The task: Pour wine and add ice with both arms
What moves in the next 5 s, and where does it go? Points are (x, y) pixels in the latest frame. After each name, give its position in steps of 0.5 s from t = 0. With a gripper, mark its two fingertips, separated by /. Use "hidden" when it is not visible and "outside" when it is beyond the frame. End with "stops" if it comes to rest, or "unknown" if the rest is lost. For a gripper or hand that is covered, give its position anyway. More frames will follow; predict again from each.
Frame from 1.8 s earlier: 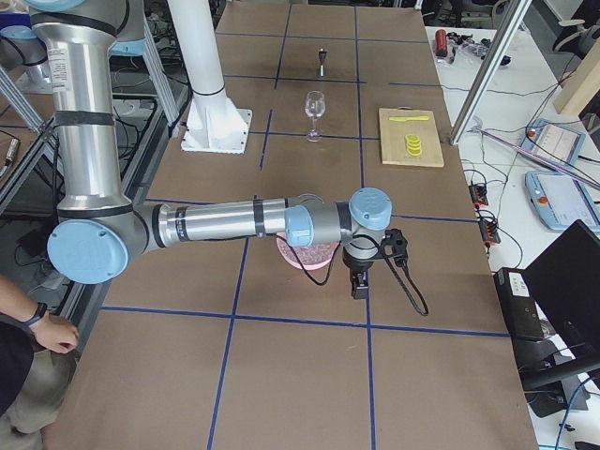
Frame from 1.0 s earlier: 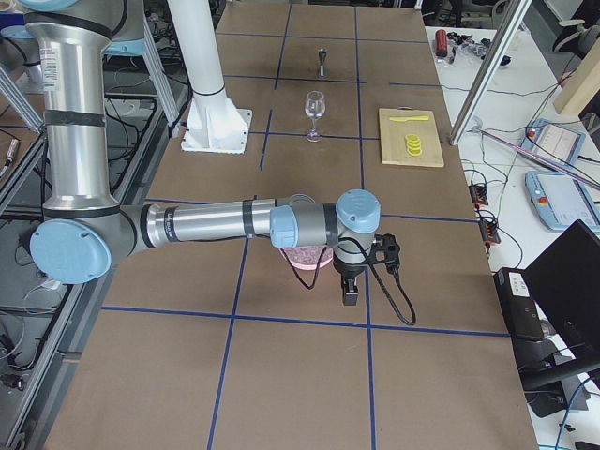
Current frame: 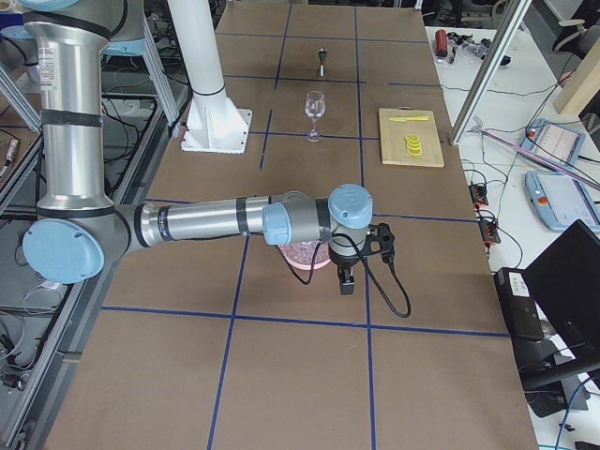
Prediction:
robot's left gripper: outside/(335, 3) (341, 17)/(334, 24) (325, 30)/(320, 38) (314, 42)/(310, 50) (310, 47)/(305, 55) (311, 54)/(307, 63) (313, 58)/(310, 67) (316, 57)/(314, 66) (321, 57)/(319, 68) stops

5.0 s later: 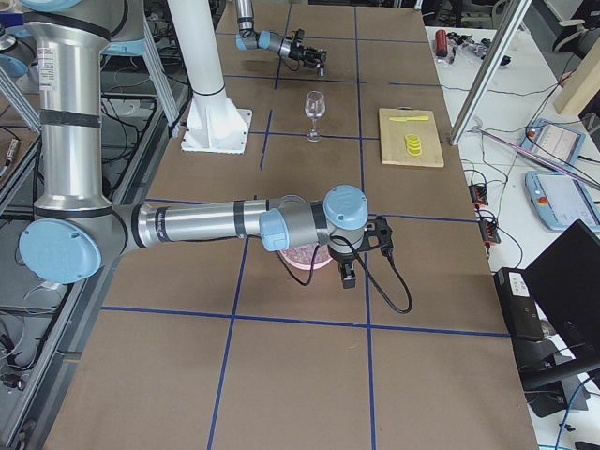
steel jigger: (322, 62) (322, 61) (322, 61) (323, 63) (325, 68) (324, 71) (321, 74) stops
robot's left gripper: (324, 59)/(322, 66) (324, 62)/(324, 65) (324, 62)/(324, 64) (325, 63)/(324, 65) (328, 71)/(327, 73) (327, 73)/(326, 76) (322, 84)/(319, 87) (323, 84)/(320, 87) stops

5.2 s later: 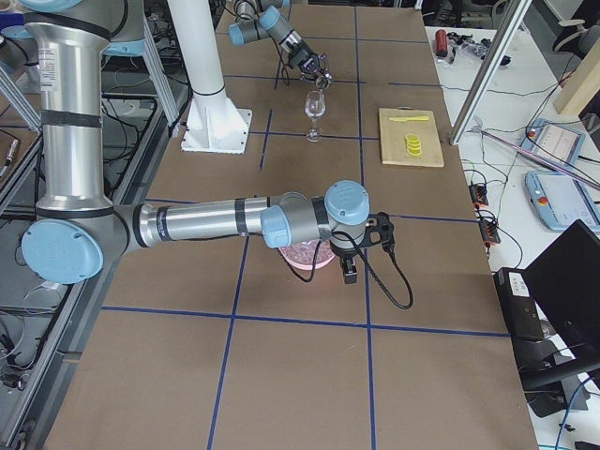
steel jigger: (322, 79) (324, 78) (326, 76) (327, 73) (328, 71) (328, 63) (327, 55) (326, 51) (325, 50) (322, 53) (322, 55)
robot's left gripper: (329, 84)/(325, 87) (331, 80)/(327, 83) (333, 78)/(329, 81) (333, 77)/(330, 80) (334, 74)/(331, 77) (333, 67)/(329, 71) (329, 59)/(326, 62) (328, 48)/(326, 51) (326, 50)/(325, 52) (323, 55)/(323, 57) (325, 55)/(324, 57)
robot's right gripper: (342, 244)/(348, 275) (342, 244)/(348, 275) (341, 242)/(347, 273) (340, 240)/(346, 272) (344, 236)/(348, 267) (343, 217)/(345, 247) (341, 200)/(342, 227) stops

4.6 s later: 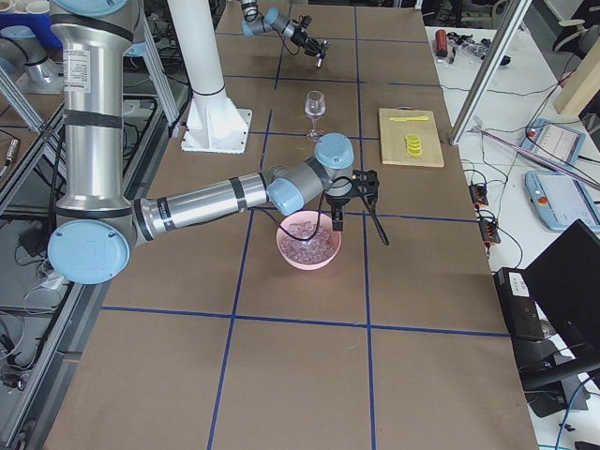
robot's left gripper: (323, 55)/(322, 57) (325, 55)/(324, 57) (324, 59)/(323, 61) (324, 59)/(323, 61) (324, 57)/(321, 63) (317, 55)/(311, 64) (307, 47)/(299, 56) (311, 37)/(303, 46) (324, 24)/(317, 33) (328, 17)/(323, 24) (328, 17)/(323, 24)
robot's right gripper: (338, 199)/(338, 226) (338, 200)/(338, 227) (338, 199)/(338, 227) (338, 199)/(337, 226) (338, 199)/(338, 226) (338, 199)/(337, 226) (336, 201)/(336, 228) (328, 206)/(327, 232) (314, 216)/(313, 242) (311, 222)/(303, 245) (307, 225)/(298, 246)

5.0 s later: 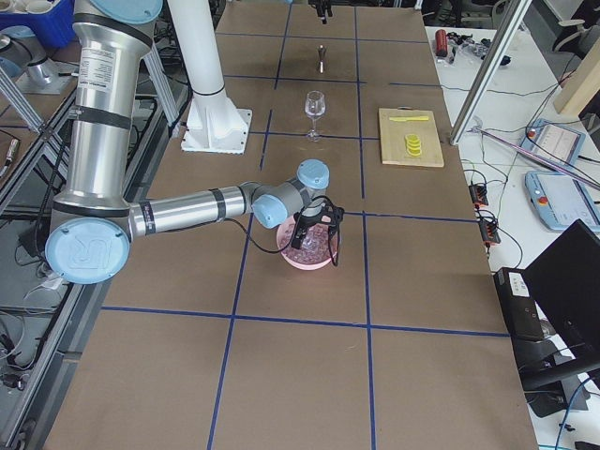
clear ice cube: (296, 247) (300, 241) (303, 234) (311, 211) (324, 148) (313, 102) (312, 95) (314, 99) (315, 108) stops
robot's right gripper: (307, 225)/(297, 246) (306, 232)/(298, 248) (306, 236)/(303, 242) (320, 203)/(317, 209) (329, 146)/(327, 152) (318, 99)/(315, 104) (316, 90)/(313, 95) (318, 85)/(311, 97) (328, 94)/(317, 111) (348, 143)/(338, 163) (361, 207)/(358, 234)

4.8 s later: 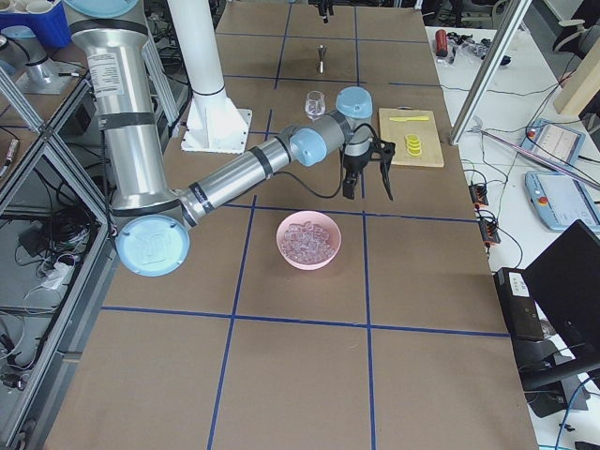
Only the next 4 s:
robot's left gripper: (330, 16)/(325, 22) (347, 0)/(342, 8) outside outside outside outside outside outside outside
robot's right gripper: (358, 177)/(351, 201) (362, 231)/(362, 260) (359, 251)/(363, 281) (357, 253)/(363, 283) (356, 254)/(360, 284) (354, 251)/(358, 281) (351, 251)/(355, 281) (347, 257)/(350, 288) (344, 260)/(347, 290)

